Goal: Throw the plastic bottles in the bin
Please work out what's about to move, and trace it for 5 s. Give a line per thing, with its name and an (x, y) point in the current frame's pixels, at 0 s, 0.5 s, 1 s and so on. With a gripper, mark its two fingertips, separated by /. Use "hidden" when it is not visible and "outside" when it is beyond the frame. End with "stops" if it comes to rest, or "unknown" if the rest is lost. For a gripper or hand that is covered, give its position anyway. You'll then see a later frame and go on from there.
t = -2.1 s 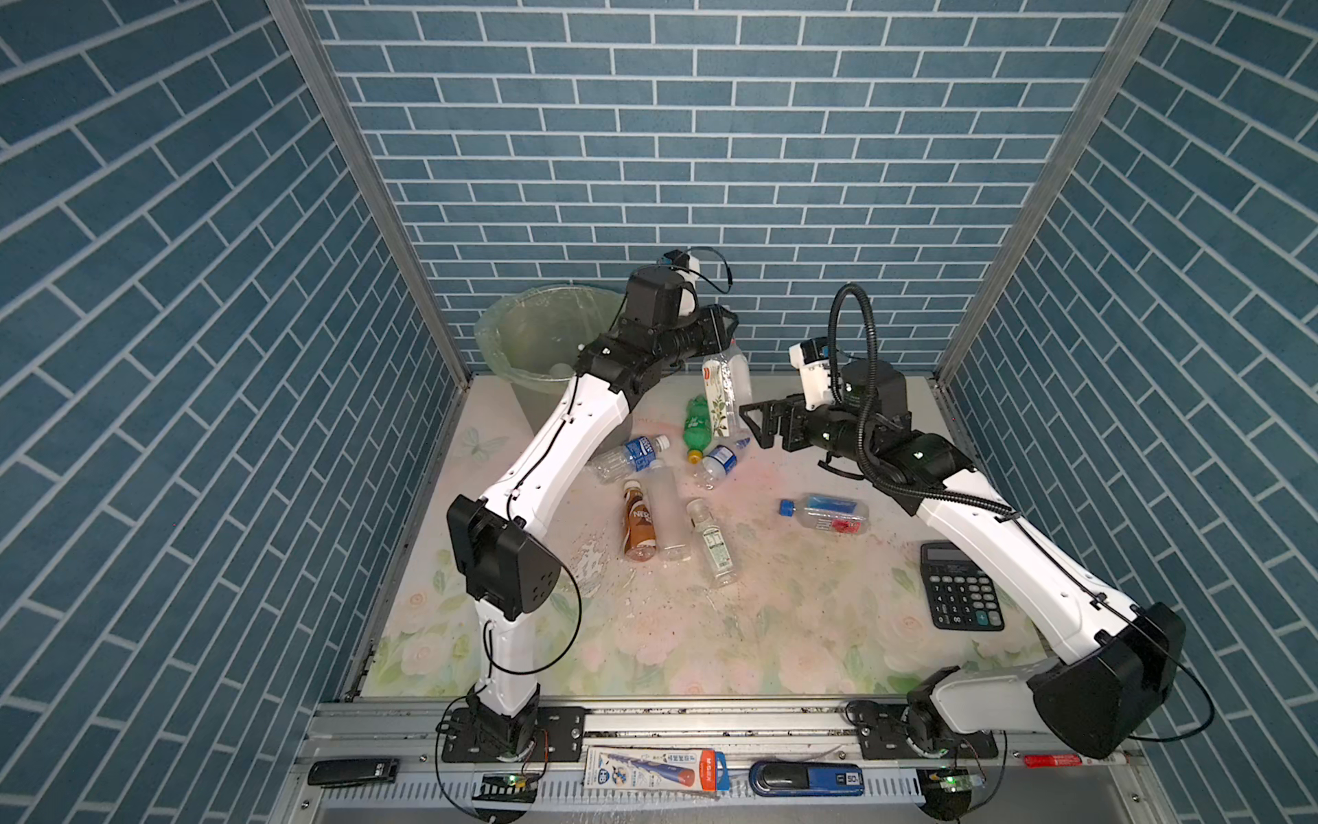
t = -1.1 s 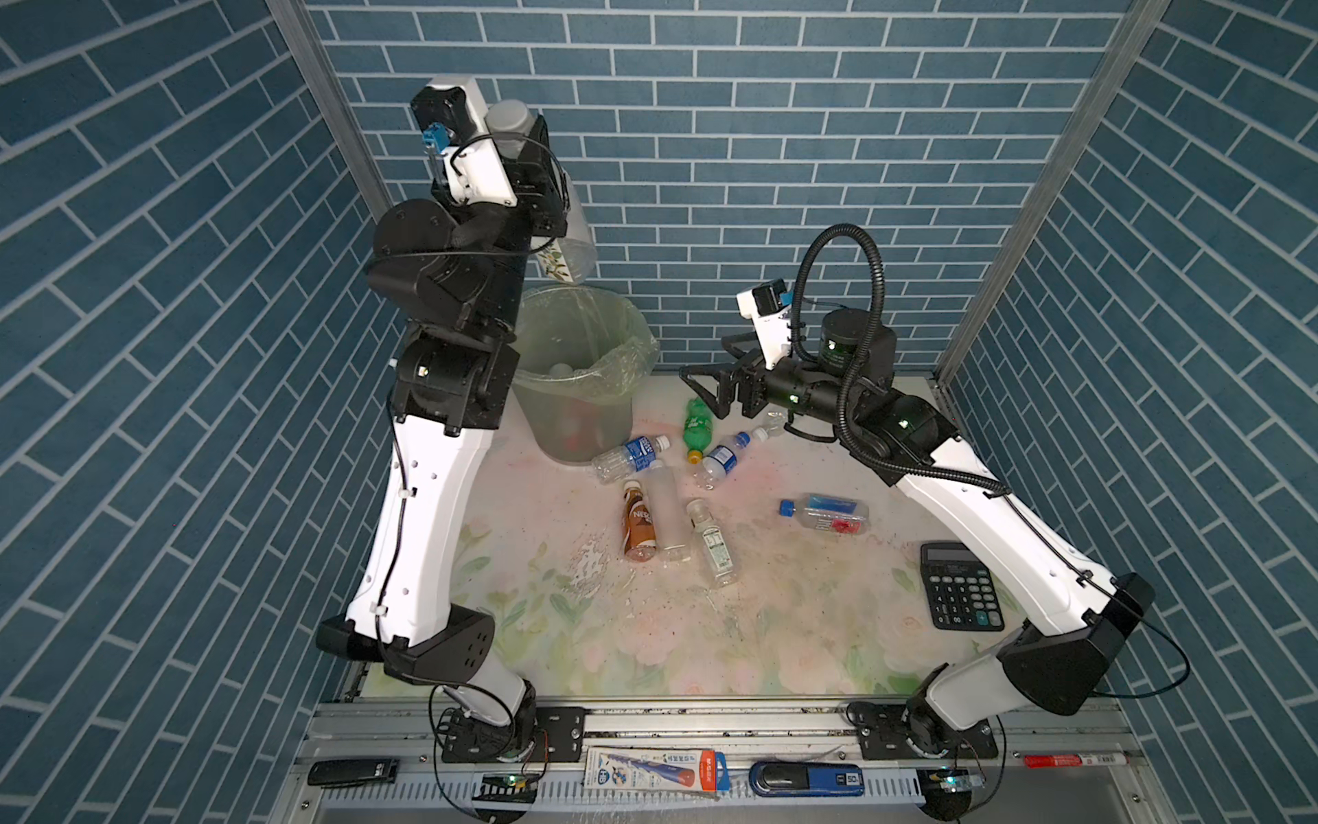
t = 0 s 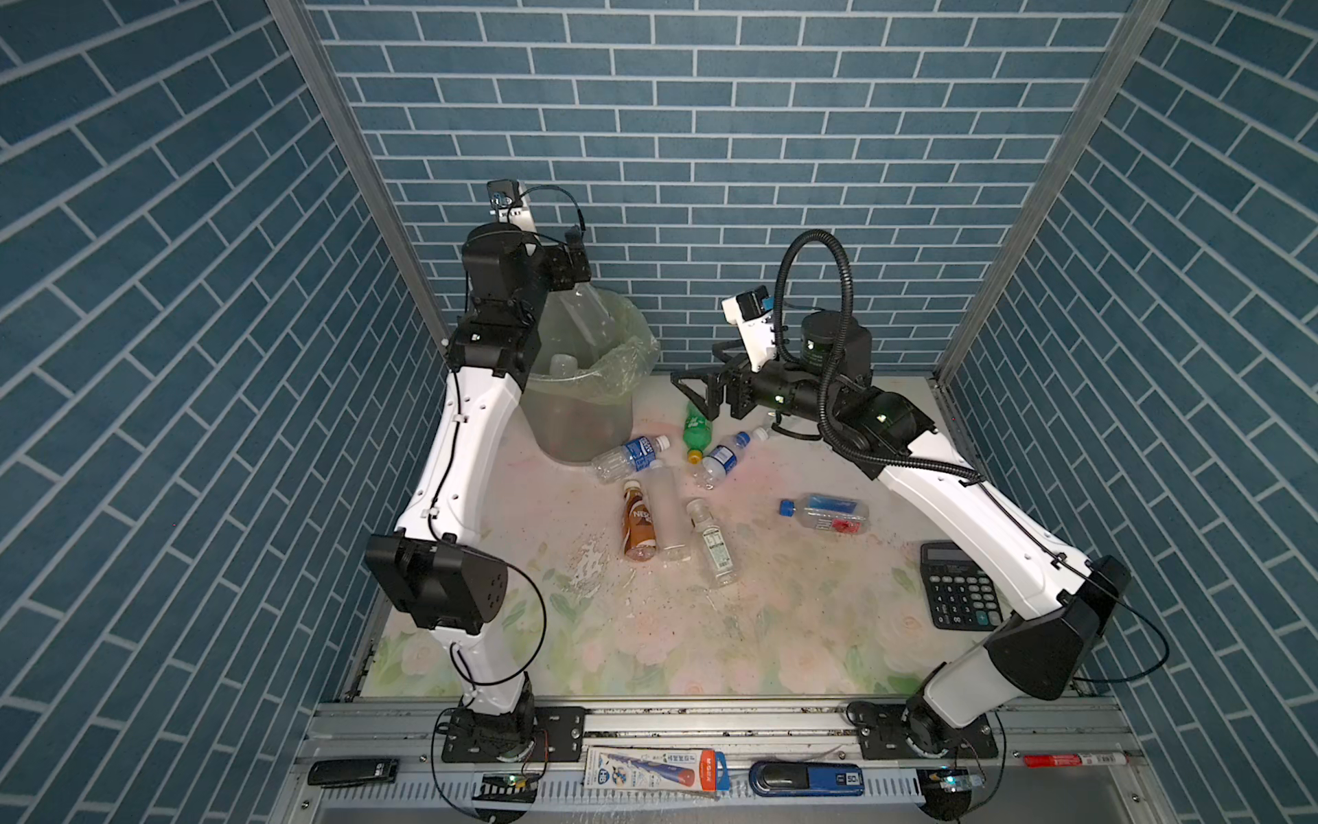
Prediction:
square bottle with blue and red label: (826, 513) (826, 513) (826, 513) (826, 513) (825, 513) (813, 513) (781, 513) (780, 510) (777, 505) stops
robot's left gripper: (517, 237)/(578, 231) (528, 239)/(588, 234) (556, 270)/(613, 266) (687, 367)/(739, 377) (732, 440)/(779, 443) (733, 449)/(779, 449) (724, 454)/(771, 454) (710, 454)/(756, 451) (689, 450)/(734, 445) stops
robot's right gripper: (673, 377)/(711, 350) (673, 376)/(712, 350) (685, 382)/(728, 360) (797, 437)/(846, 440) (832, 481)/(879, 497) (817, 493)/(854, 513) (789, 500)/(826, 517) (781, 510)/(824, 506) (772, 517)/(813, 504) (770, 524)/(807, 511) (777, 524)/(800, 517)

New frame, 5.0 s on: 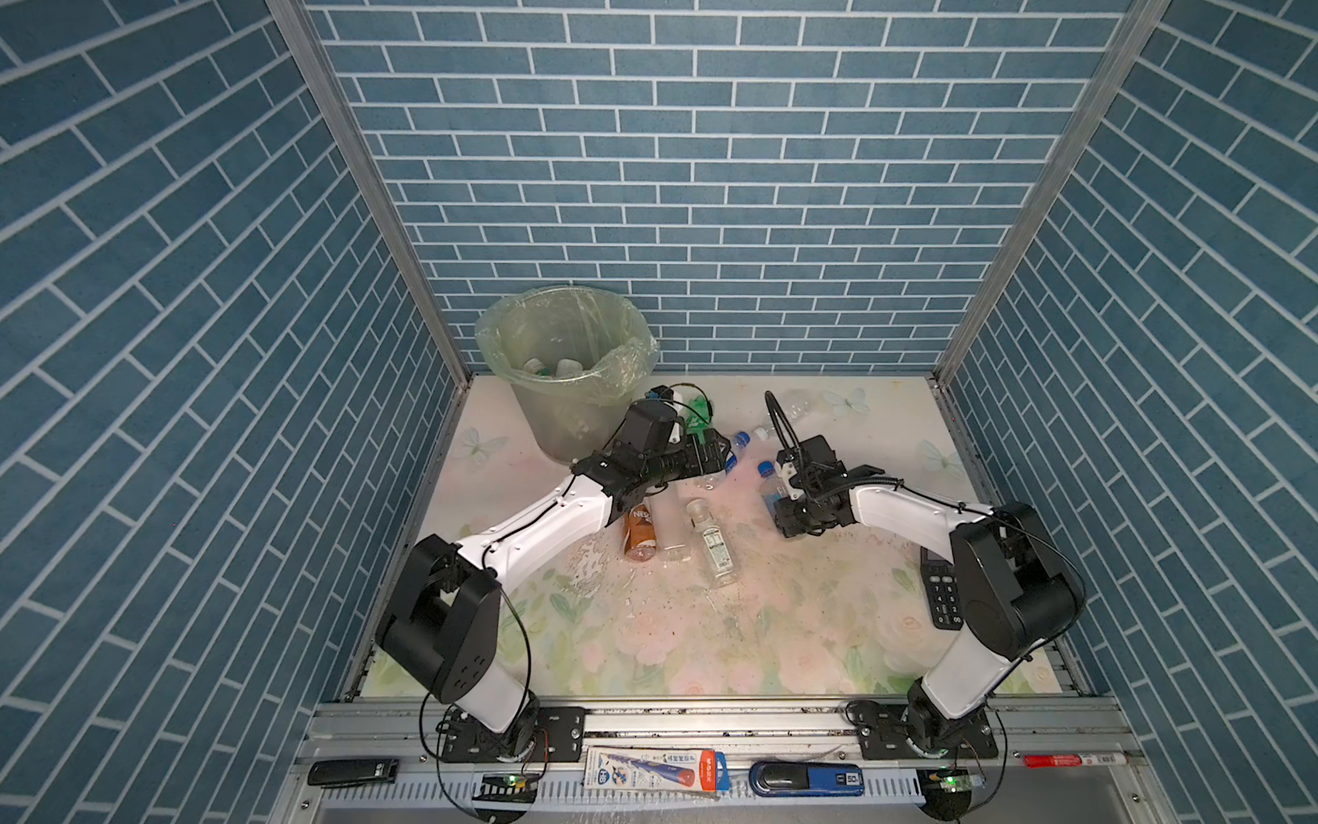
square bottle with blue and red label: (781, 496) (765, 467) (752, 459) (743, 457) (724, 440) (677, 368) (606, 314) (589, 319) hidden hidden hidden
robot's left gripper: (685, 455)/(729, 445) (706, 445)/(744, 428) (722, 426)/(749, 415) (732, 418)/(744, 414) (722, 401)/(736, 399) (664, 303)/(681, 301) (556, 204)/(580, 203) (543, 244)/(601, 236) (530, 235)/(592, 224) (599, 298)/(655, 292) (632, 418)/(683, 413)
robot's right gripper: (777, 524)/(800, 517) (765, 486)/(786, 481) (742, 492)/(761, 485) (735, 489)/(758, 481) (729, 478)/(769, 462) (714, 421)/(757, 397) (691, 398)/(733, 373) (684, 402)/(725, 378) (684, 402)/(725, 378) (702, 415)/(747, 392) (736, 469)/(784, 450)

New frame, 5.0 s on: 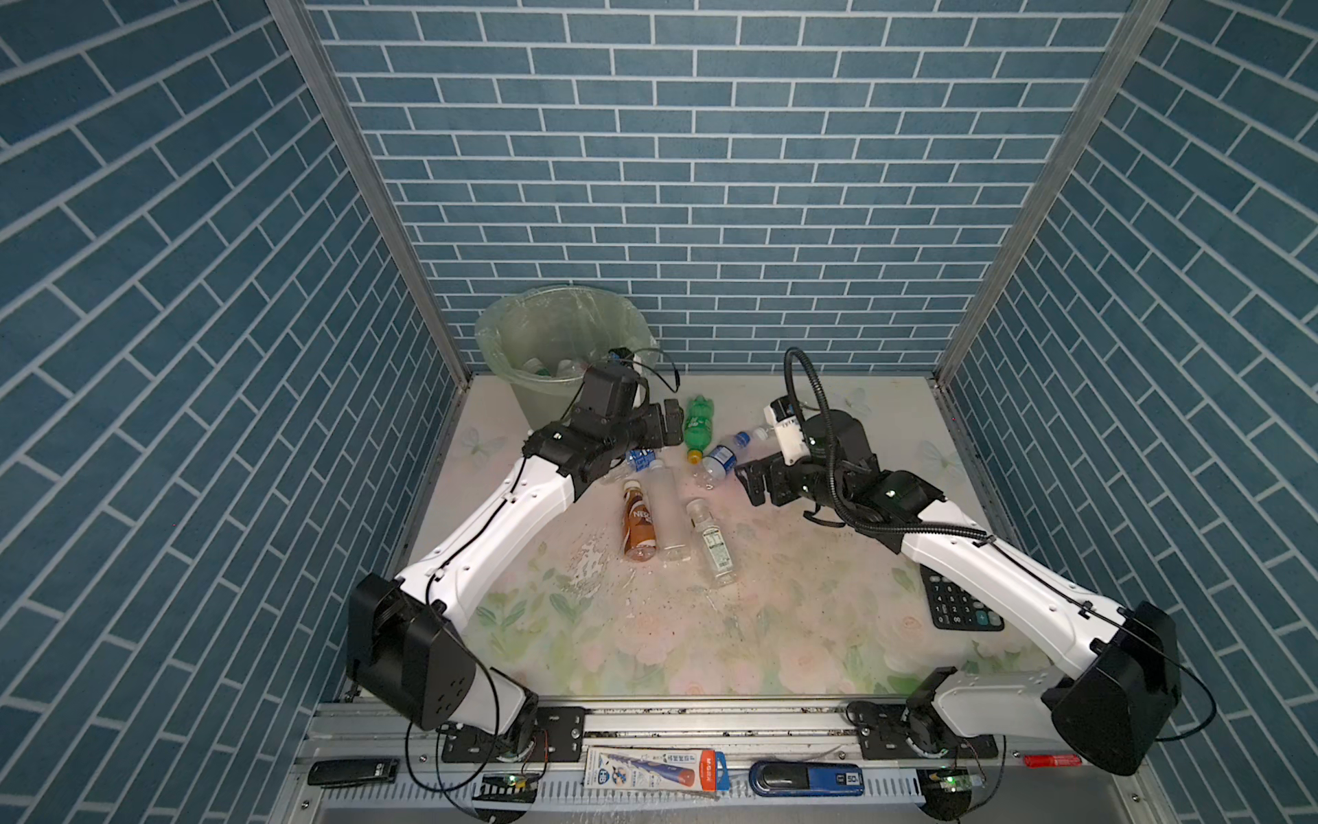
clear bottle with green-white label: (713, 544) (713, 540) (714, 530) (723, 515) (734, 508) (741, 505) (740, 483) (737, 478) (732, 466) (717, 437) (662, 385)
robot's left gripper: (632, 418)/(683, 413) (635, 457)/(684, 450) (628, 470)/(675, 460) (633, 473)/(678, 461) (636, 477)/(680, 463) (654, 479)/(695, 463) (704, 445)/(738, 431) (722, 443)/(738, 436) (718, 443)/(735, 438) (705, 385)/(724, 382) (620, 272)/(646, 273)
robot's right gripper: (736, 469)/(784, 450) (710, 538)/(753, 520) (707, 550)/(744, 535) (716, 549)/(742, 539) (731, 537)/(756, 529) (742, 535)/(767, 527) (737, 505)/(762, 497) (733, 500)/(758, 491) (728, 500)/(764, 485) (723, 467)/(771, 445) (701, 433)/(747, 409)

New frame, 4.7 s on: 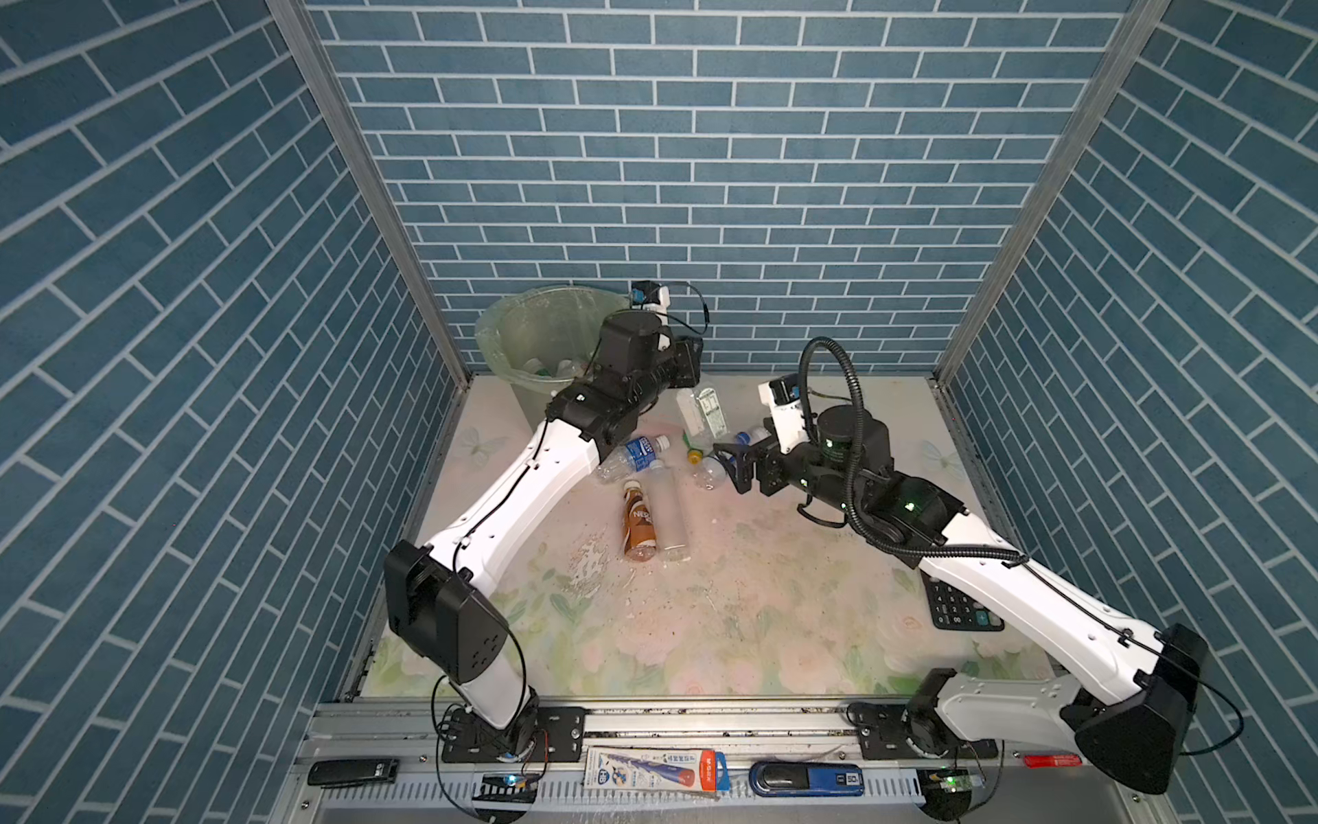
clear bottle with green-white label: (700, 412) (637, 368) (575, 323) hidden hidden hidden hidden hidden hidden hidden hidden
frosted clear bottle: (667, 511) (667, 511) (667, 511) (667, 511) (667, 511) (666, 509) (664, 508) (665, 506) (677, 500) (689, 495) (702, 485)
robot's left gripper: (680, 344)/(701, 343) (578, 217)/(609, 219) (508, 218)/(571, 214) (548, 251)/(615, 247) (605, 323)/(664, 322) (611, 440)/(661, 433) (595, 485)/(637, 467) (600, 487)/(640, 467) (599, 487)/(638, 466) (609, 492)/(647, 471) (650, 470)/(688, 450)
robot's right gripper: (717, 446)/(764, 422) (695, 431)/(741, 407) (689, 433)/(734, 408) (688, 432)/(733, 407) (701, 443)/(747, 421) (698, 490)/(743, 472) (663, 535)/(705, 514) (657, 530)/(695, 513) (668, 536)/(697, 523) (693, 534)/(717, 524) (702, 515)/(727, 505)

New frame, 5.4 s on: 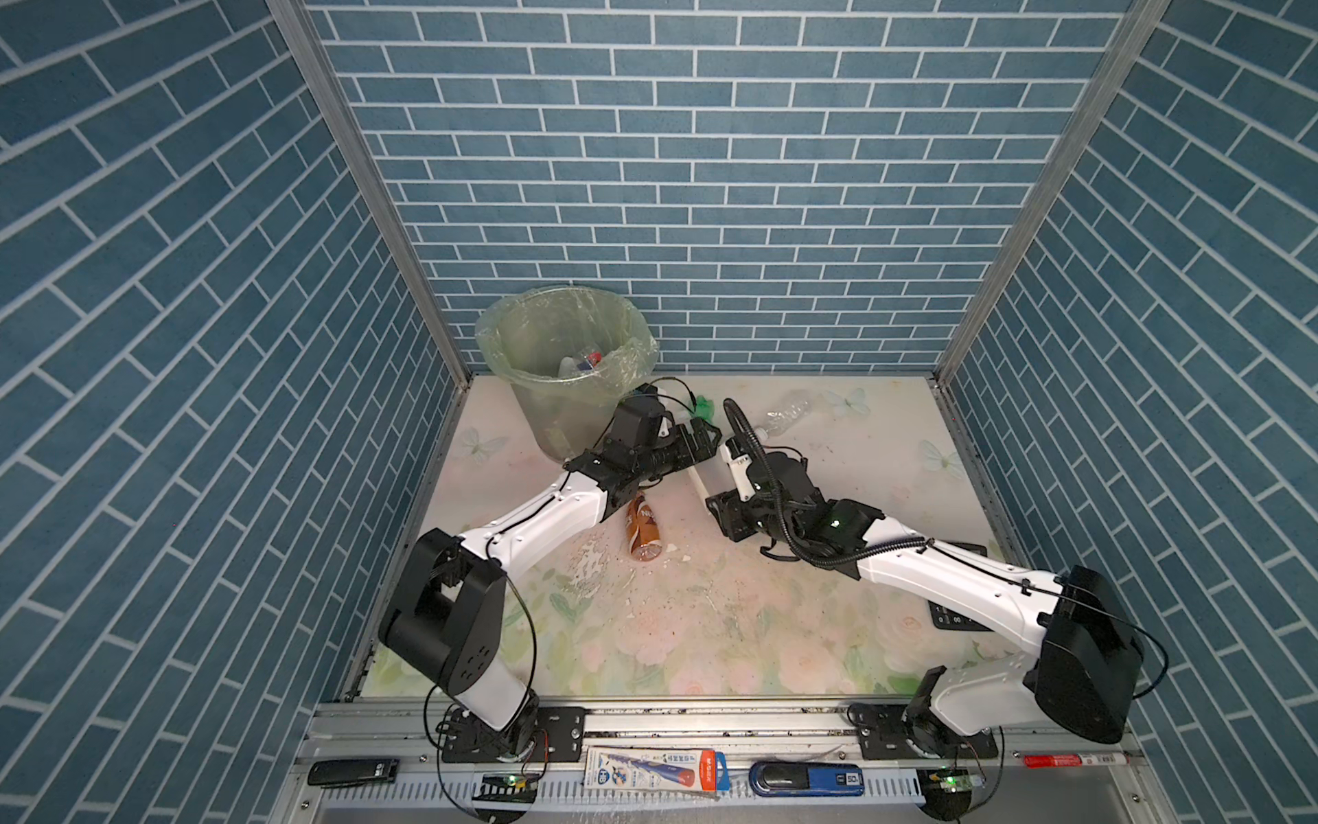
frosted clear bottle: (713, 476) (717, 466) (723, 458) (711, 455) (669, 395) (605, 284) (545, 229) hidden hidden hidden hidden
robot's left gripper: (680, 451)/(720, 433) (693, 438)/(724, 425) (705, 433)/(729, 422) (706, 429)/(730, 421) (660, 362)/(690, 359) (583, 264)/(621, 261) (508, 190)/(557, 185) (526, 291)/(587, 283) (529, 276)/(593, 265) (590, 319)/(649, 314) (626, 423)/(679, 422)
robot's right gripper: (709, 501)/(734, 490) (722, 488)/(746, 480) (720, 487)/(743, 480) (716, 486)/(749, 476) (709, 435)/(753, 417) (675, 404)/(719, 380) (670, 413)/(714, 389) (667, 416)/(710, 392) (665, 417)/(708, 393) (678, 429)/(722, 408) (729, 448)/(776, 438)

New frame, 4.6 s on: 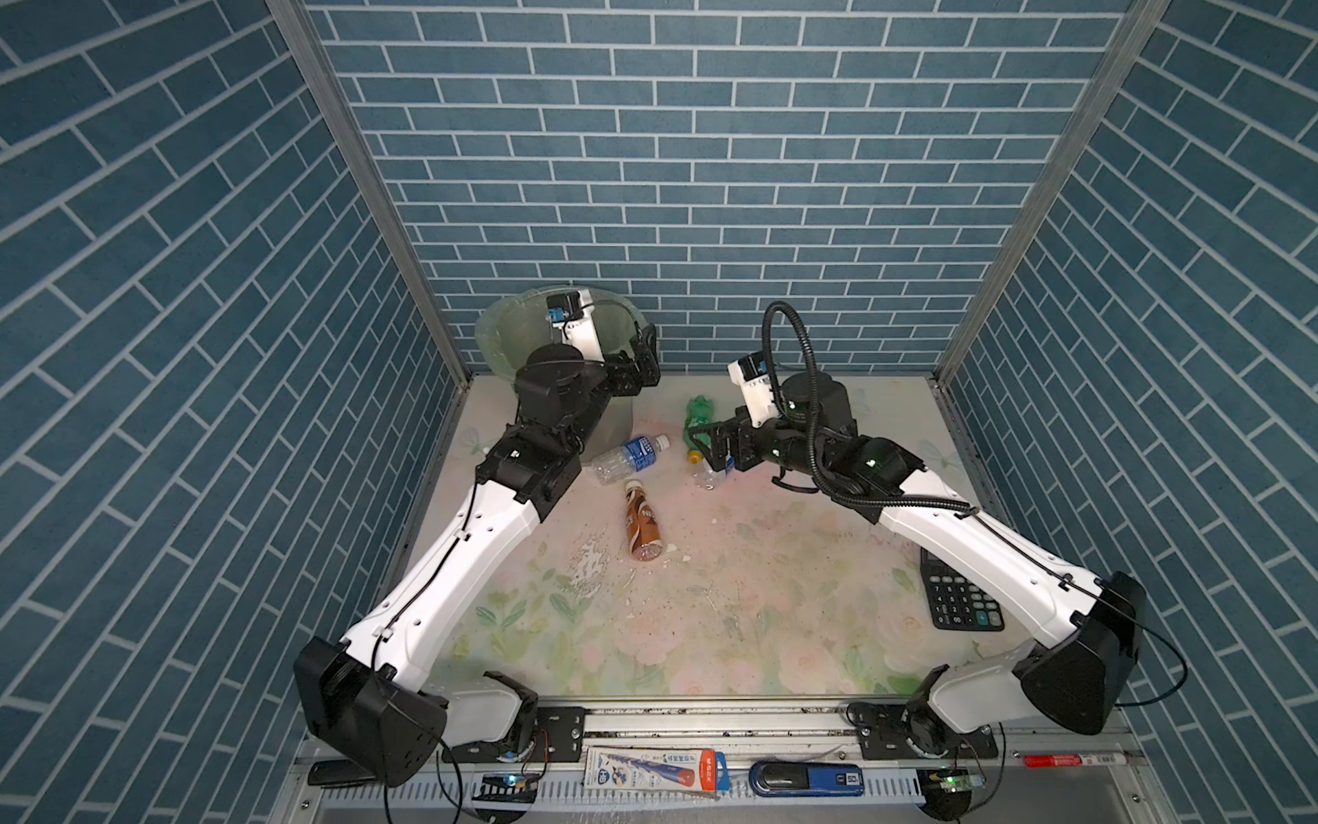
brown coffee bottle: (643, 523) (643, 523) hidden hidden hidden (655, 463) (654, 455) (650, 426) (647, 358) (622, 214) (600, 270)
robot's left gripper: (596, 333)/(654, 329) (623, 446)/(676, 444) (625, 526)/(674, 521) (634, 542)/(669, 538) (640, 533)/(668, 530) (648, 504)/(675, 502) (649, 487)/(676, 487) (645, 467)/(673, 469) (639, 392)/(672, 397) (609, 251)/(651, 259) (528, 192)/(574, 196)
robot's right gripper: (691, 431)/(736, 412) (731, 457)/(777, 447) (731, 476)/(776, 467) (734, 481)/(779, 472) (734, 483)/(780, 475) (733, 482)/(778, 473) (733, 480)/(778, 472) (723, 475)/(768, 466) (712, 422)/(759, 411) (697, 351)/(744, 326) (701, 346)/(744, 325)

